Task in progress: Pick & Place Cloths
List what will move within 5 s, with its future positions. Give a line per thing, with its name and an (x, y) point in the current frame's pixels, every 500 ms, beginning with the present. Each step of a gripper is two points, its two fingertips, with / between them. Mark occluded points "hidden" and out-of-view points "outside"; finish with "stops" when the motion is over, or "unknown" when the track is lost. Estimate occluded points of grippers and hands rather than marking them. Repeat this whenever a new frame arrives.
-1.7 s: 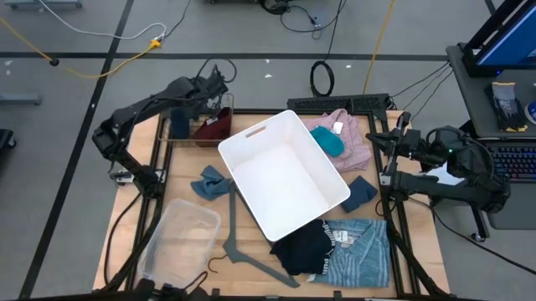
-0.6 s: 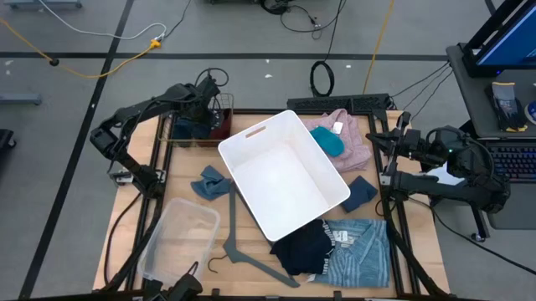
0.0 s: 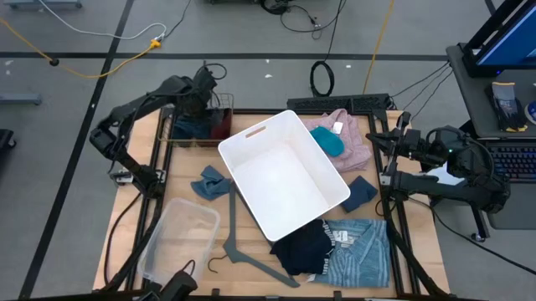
robot's left gripper: (199, 121)/(211, 124) (211, 115)/(220, 119) (242, 124)/(245, 128) (256, 118)/(256, 118) (255, 105)/(255, 105) (245, 100)/(245, 100) (231, 101)/(231, 101) (228, 104)/(228, 105) (230, 111)/(230, 111) (220, 116)/(220, 117) (207, 123)/(206, 124)
robot's right gripper: (364, 135)/(364, 135) (364, 136)/(364, 135) (364, 136)/(364, 136) (349, 144)/(349, 142) (345, 147)/(346, 144) (351, 165)/(352, 162) (359, 185)/(359, 182) (371, 212)/(370, 211) (365, 234)/(365, 234) (350, 258)/(350, 258) (331, 256)/(331, 256)

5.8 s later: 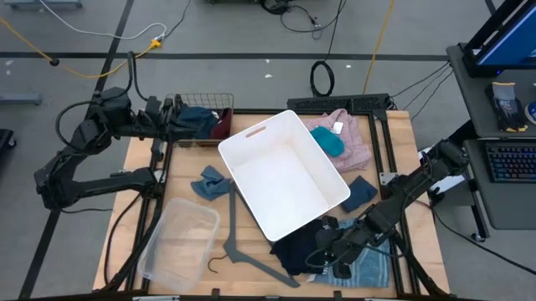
robot's left gripper: (197, 130)/(197, 131) (205, 134)/(204, 134) (204, 155)/(204, 155) (194, 163)/(194, 163) stops
robot's right gripper: (318, 260)/(316, 251) (317, 258)/(317, 252) (317, 256)/(317, 253) (323, 253)/(323, 253) (323, 257)/(324, 250) (333, 257)/(336, 248) (324, 252)/(327, 243) (318, 259)/(322, 252) (321, 264)/(324, 258) stops

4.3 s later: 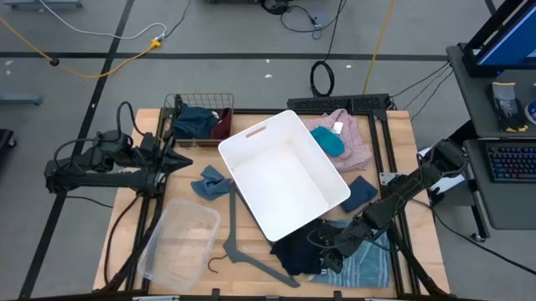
navy Puma cloth: (301, 247) (301, 247) (301, 247) (301, 247) (301, 247) (301, 247) (301, 247) (301, 248) (301, 250) (303, 258) (298, 248)
robot's right gripper: (321, 268)/(324, 262) (320, 270)/(322, 263) (317, 246)/(321, 237) (323, 240)/(327, 231) (320, 240)/(323, 230) (320, 243)/(322, 233) (319, 243)/(322, 234) (323, 240)/(324, 236) (322, 245)/(322, 245) (317, 254)/(317, 254) (322, 238)/(322, 238)

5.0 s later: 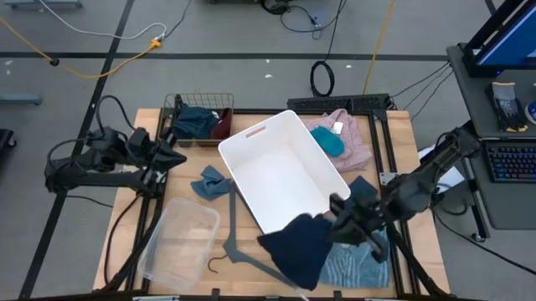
navy Puma cloth: (298, 248) (291, 183) (281, 143) (274, 129) (268, 131) (268, 133) (270, 139) (274, 145) (276, 150) (257, 147) (219, 115)
robot's left gripper: (188, 159)/(188, 160) (199, 157)/(198, 159) (220, 137)/(217, 150) (258, 125)/(257, 143) (266, 112)/(269, 129) (267, 108)/(270, 128) (276, 113)/(278, 135) (280, 122)/(280, 134) (279, 136)/(279, 137) (261, 130)/(261, 131) (220, 95)/(220, 96)
robot's right gripper: (322, 238)/(322, 238) (318, 171)/(318, 171) (302, 125)/(302, 125) (288, 111)/(288, 111) (280, 118)/(280, 118) (279, 123)/(279, 123) (275, 129)/(275, 129) (273, 131)/(273, 131) (273, 136)/(273, 136) (277, 139)/(273, 138) (285, 143)/(277, 140)

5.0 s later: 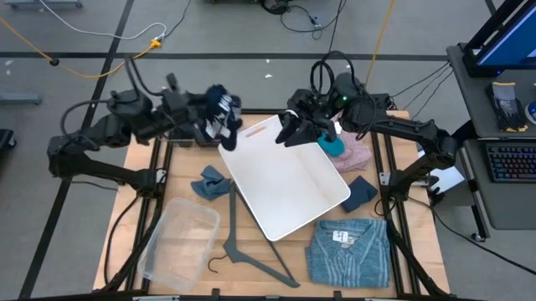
navy Puma cloth: (219, 115) (198, 97) (193, 101) (193, 109) (193, 118) (196, 122) (198, 124) stops
robot's left gripper: (220, 95)/(220, 96) (193, 74)/(194, 75) (196, 74)/(197, 75) (201, 81)/(201, 81) (205, 102)/(205, 102) (206, 116)/(207, 116) (209, 119)/(211, 122) (209, 118)/(216, 127) (213, 106)/(221, 116) (209, 97)/(214, 107) (214, 105)/(214, 106)
robot's right gripper: (285, 143)/(277, 140) (303, 136)/(303, 136) (328, 144)/(328, 144) (338, 145)/(338, 145) (337, 145)/(337, 145) (337, 145)/(337, 145) (337, 144)/(337, 144) (337, 144)/(337, 144) (334, 136)/(334, 136) (327, 112)/(327, 112) (347, 129)/(347, 129)

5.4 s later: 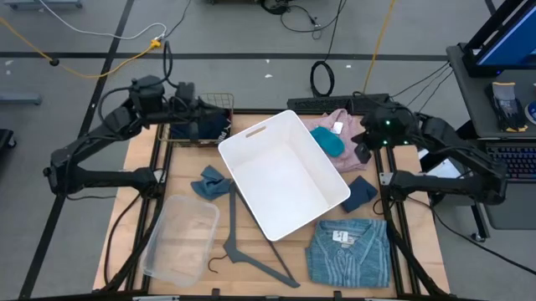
teal cloth: (327, 141) (327, 141) (327, 141) (327, 142) (327, 142) (333, 135) (339, 129) (345, 122) (327, 126) (310, 129) (292, 133)
robot's left gripper: (224, 111)/(224, 111) (225, 110)/(225, 110) (225, 109)/(225, 109) (224, 109)/(225, 110) (224, 109)/(225, 110) (224, 109)/(225, 110) (224, 109)/(225, 110) (227, 108)/(227, 109) (245, 110)/(245, 113) (265, 110)/(264, 123) (273, 122)/(271, 139)
robot's right gripper: (352, 140)/(352, 140) (345, 151)/(347, 146) (338, 153)/(340, 143) (336, 151)/(339, 141) (338, 150)/(340, 144) (341, 143)/(341, 143) (344, 137)/(344, 137) (347, 117)/(347, 117) (343, 99)/(343, 99) (328, 103)/(328, 103) (304, 120)/(304, 120)

